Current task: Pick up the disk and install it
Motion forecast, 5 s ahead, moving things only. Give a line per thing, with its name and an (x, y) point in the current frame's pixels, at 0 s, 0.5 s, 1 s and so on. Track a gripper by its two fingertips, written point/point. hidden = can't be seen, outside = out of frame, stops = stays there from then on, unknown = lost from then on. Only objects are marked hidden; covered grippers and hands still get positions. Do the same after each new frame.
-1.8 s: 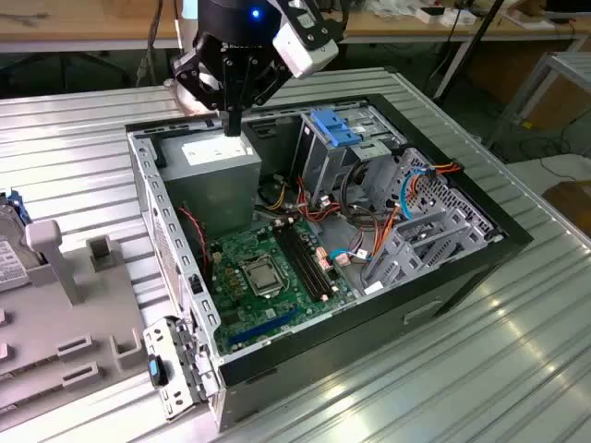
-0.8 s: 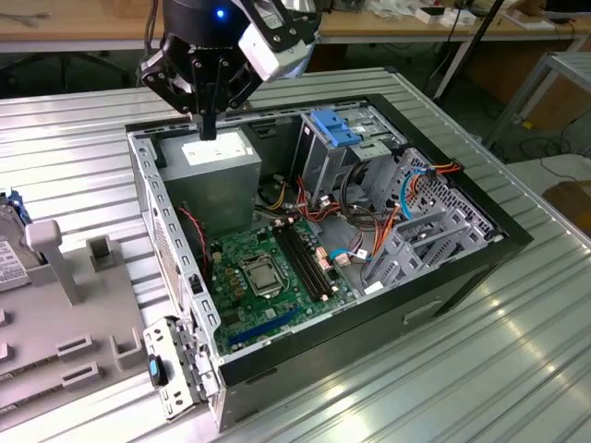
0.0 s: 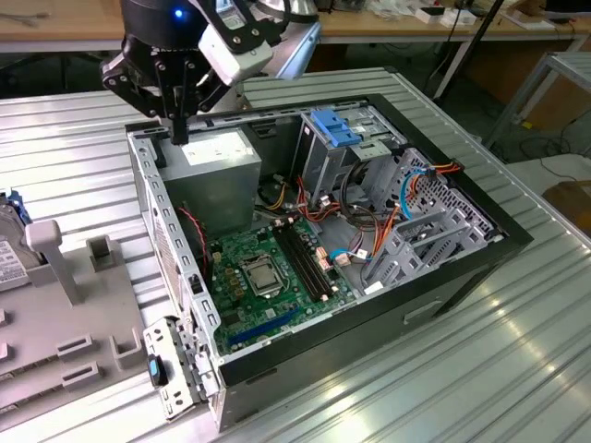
gripper: (179, 142)/(179, 142) (163, 143)/(162, 144) (150, 145)/(150, 146) (129, 149)/(128, 149) (111, 145)/(111, 145) (89, 145)/(89, 145) (63, 147)/(62, 147) (28, 151)/(27, 151) outside outside outside

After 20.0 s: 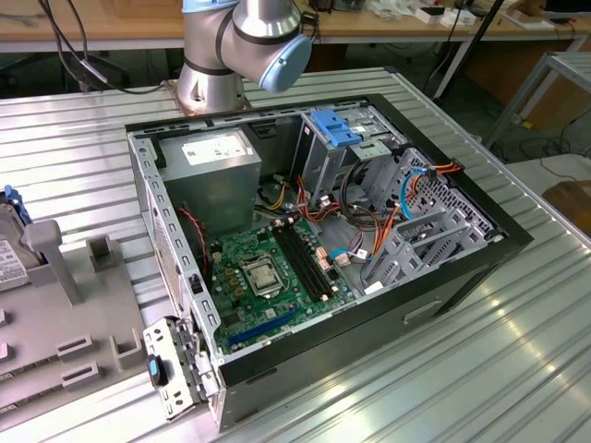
hard disk in blue caddy: (11, 242) (11, 242) (11, 242) (11, 242) (11, 242) (11, 242) (10, 236) (10, 230) (9, 223) (8, 217) (8, 212)

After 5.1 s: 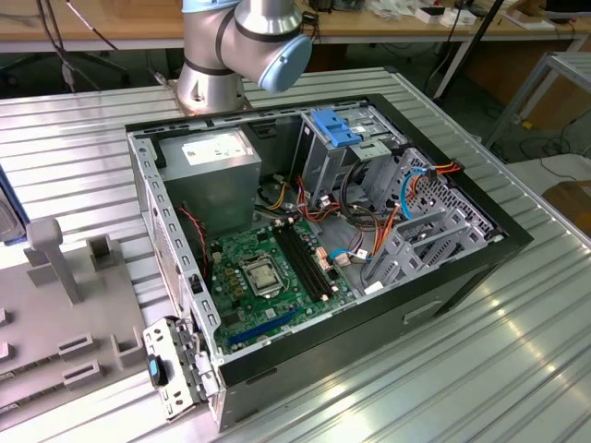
hard disk in blue caddy: (7, 210) (6, 202) (4, 193) (3, 186) hidden hidden (0, 161) (2, 153) (4, 144) (7, 134) (10, 127)

